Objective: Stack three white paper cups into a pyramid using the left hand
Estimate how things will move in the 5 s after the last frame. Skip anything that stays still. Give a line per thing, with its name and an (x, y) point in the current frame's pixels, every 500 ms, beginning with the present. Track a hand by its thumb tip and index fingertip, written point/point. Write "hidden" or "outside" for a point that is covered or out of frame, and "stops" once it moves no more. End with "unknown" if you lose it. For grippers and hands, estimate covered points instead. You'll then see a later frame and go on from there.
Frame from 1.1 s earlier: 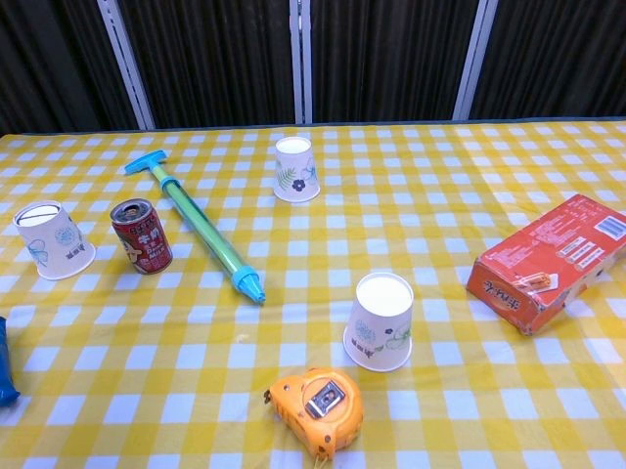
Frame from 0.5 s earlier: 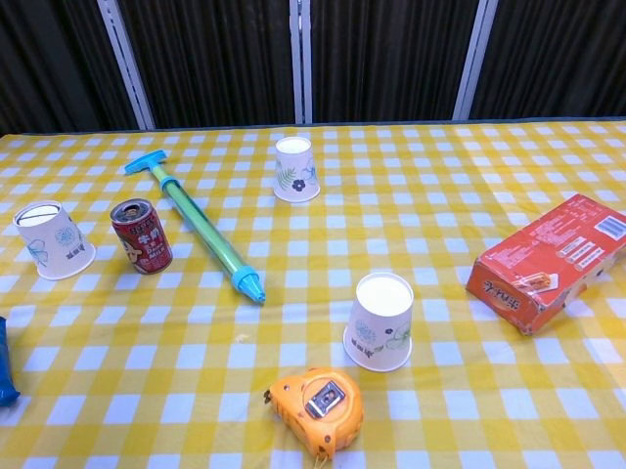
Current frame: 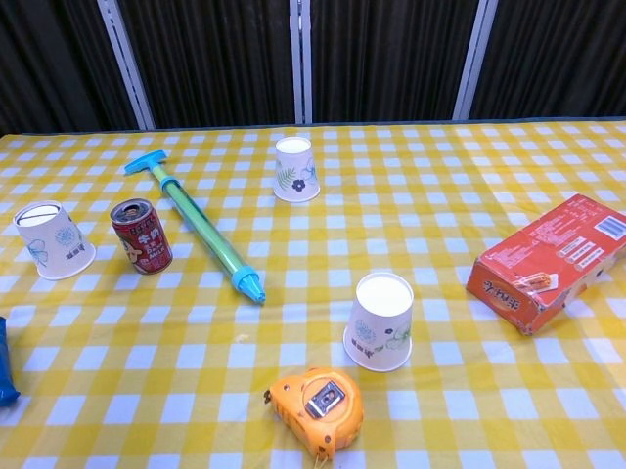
white paper cup with black line: (55, 240) (55, 240) (55, 240) (53, 237) (60, 205) (126, 197) (224, 244) (297, 299) (323, 318) (330, 320) (330, 320)
white paper cup with green flower: (379, 322) (379, 322) (379, 322) (379, 322) (379, 322) (379, 322) (379, 322) (382, 322) (393, 322) (400, 321) (400, 321)
five-fingered robot hand: outside outside (11, 230)/(47, 188) (19, 233)/(49, 196) (25, 201)/(48, 161) (87, 191)/(117, 147) (187, 236)/(227, 194) (266, 290)/(306, 249) (295, 310)/(337, 269) (268, 262)/(314, 204) (208, 177)/(254, 94)

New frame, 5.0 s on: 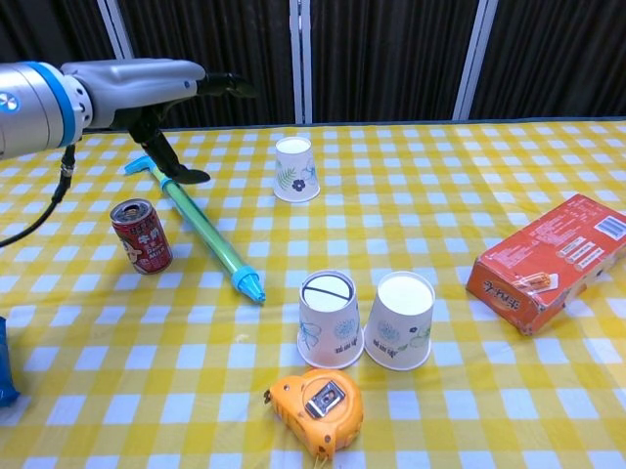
white paper cup with fern and flowers: (295, 170) (295, 170) (295, 170) (295, 170) (296, 169) (298, 163) (323, 156) (330, 183) (343, 219) (373, 251) (379, 256)
five-fingered robot hand: (208, 177)/(254, 94) (224, 126)/(258, 71) (263, 146)/(290, 104) (283, 159)/(304, 132) (281, 163)/(302, 136) (287, 156)/(306, 130) (303, 145)/(336, 115) (301, 169)/(350, 140) (314, 204)/(368, 178) (347, 235)/(402, 211) (353, 232)/(434, 172)

